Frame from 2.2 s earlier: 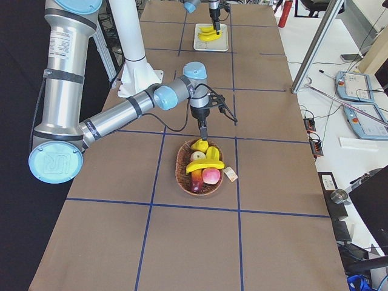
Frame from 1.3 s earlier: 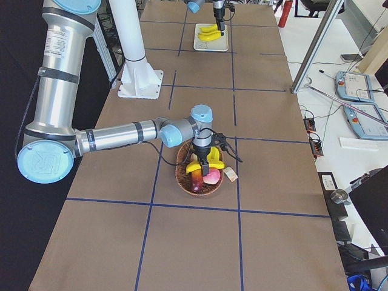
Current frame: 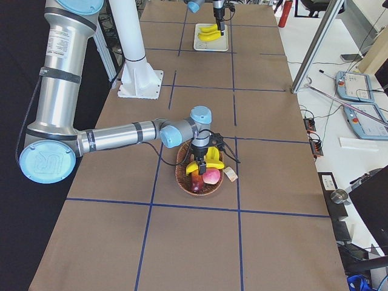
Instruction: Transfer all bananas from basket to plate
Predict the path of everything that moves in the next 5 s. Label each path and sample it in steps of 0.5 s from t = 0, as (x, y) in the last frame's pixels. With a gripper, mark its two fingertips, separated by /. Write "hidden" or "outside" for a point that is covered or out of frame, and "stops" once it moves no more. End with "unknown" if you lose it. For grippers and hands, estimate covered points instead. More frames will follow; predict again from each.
yellow banana: (205, 164) (210, 144) (216, 124) (221, 103) (216, 70) (209, 59) (206, 55) (206, 55) (206, 55) (208, 53) (212, 49)
robot's left gripper: (219, 30)/(222, 35) (219, 30)/(222, 35) (219, 30)/(222, 35) (220, 32)/(223, 36) (220, 42)/(223, 41) (218, 47)/(220, 42) (211, 54)/(213, 49) (208, 58)/(209, 54) (209, 59)/(209, 58) (214, 59)/(214, 58) (223, 54)/(224, 55)
robot's right gripper: (196, 160)/(201, 174) (198, 164)/(200, 170) (198, 147)/(200, 153) (212, 106)/(213, 112) (210, 66)/(210, 73) (200, 56)/(201, 63) (195, 52)/(195, 59) (195, 52)/(195, 58) (195, 49)/(195, 59) (194, 44)/(195, 60) (202, 55)/(202, 70)

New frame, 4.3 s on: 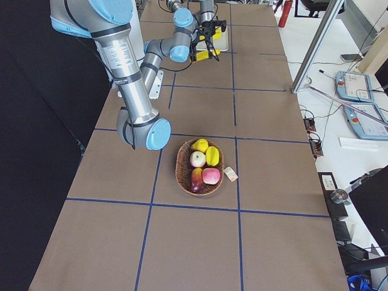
yellow banana: (207, 55) (210, 50) (214, 45) stops
robot's left gripper: (211, 59)/(211, 57) (221, 57)/(222, 57) (223, 48)/(224, 49) (220, 40)/(222, 42) (217, 35)/(220, 39) (217, 25)/(220, 29) (225, 2)/(225, 8) outside stops
robot's right gripper: (194, 44)/(195, 59) (198, 50)/(198, 65) (209, 65)/(208, 80) (213, 81)/(213, 96) (216, 90)/(216, 105) (220, 115)/(224, 130) (223, 144)/(228, 164) (225, 163)/(228, 183) (221, 171)/(223, 192) (211, 182)/(211, 204) (207, 187)/(206, 209)

